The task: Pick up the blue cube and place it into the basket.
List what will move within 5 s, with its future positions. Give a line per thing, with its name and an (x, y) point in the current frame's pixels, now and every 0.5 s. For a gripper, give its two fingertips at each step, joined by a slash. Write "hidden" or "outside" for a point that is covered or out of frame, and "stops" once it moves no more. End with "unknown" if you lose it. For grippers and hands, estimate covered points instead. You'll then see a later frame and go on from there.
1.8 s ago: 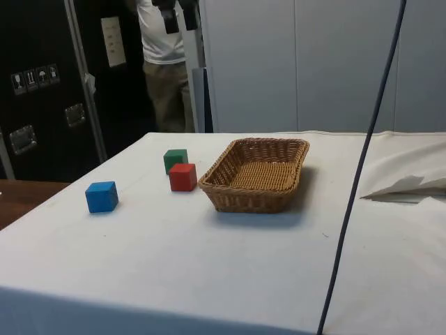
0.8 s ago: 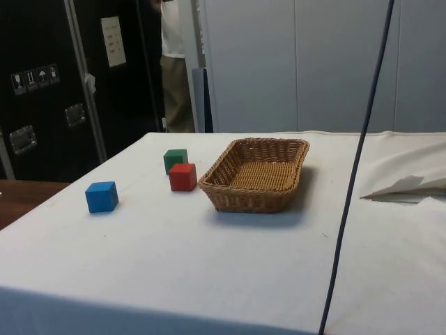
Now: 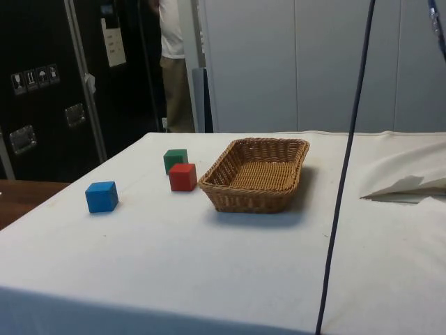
gripper: (111, 28)/(134, 21) (86, 49)/(111, 43) (77, 64)/(100, 57) (70, 85)/(89, 79) (64, 110)/(81, 104) (67, 133)/(82, 125) (74, 158)/(88, 148) (79, 178)/(92, 165) (86, 191)/(99, 176) (92, 193)/(104, 177) (95, 194)/(107, 177)

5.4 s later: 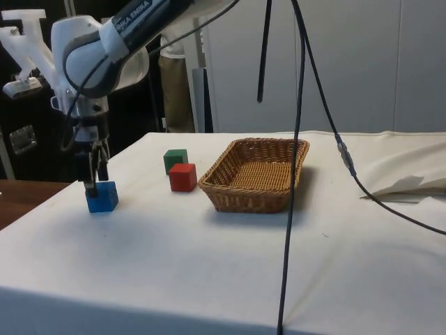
blue cube: (102, 197) (102, 196) (102, 196) (98, 176) (103, 160) (110, 145) (122, 136) (137, 119) (156, 114) (176, 112) (195, 111)
gripper: (92, 197)/(104, 180) (94, 203)/(103, 190) (95, 205)/(102, 193) (92, 186)/(100, 174) (97, 169)/(104, 158) (104, 154)/(111, 143) (117, 145)/(122, 134) (133, 128)/(138, 118) (152, 123)/(157, 112) (173, 121)/(177, 111) (192, 121)/(196, 110)

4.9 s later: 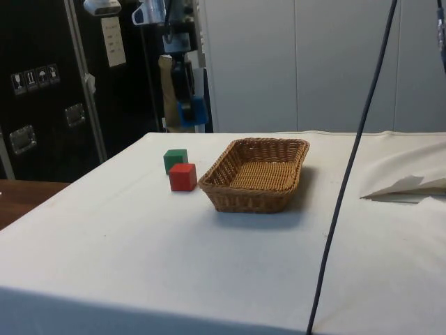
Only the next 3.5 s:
blue cube: (192, 111) (207, 113) (229, 122) (247, 136) (257, 147) (260, 158) (260, 170) (260, 170)
gripper: (189, 120)/(193, 110) (204, 123)/(207, 112) (225, 131)/(228, 121) (244, 146)/(246, 135) (255, 158)/(256, 146) (257, 160)/(258, 146) (252, 152)/(254, 135) (234, 136)/(237, 122)

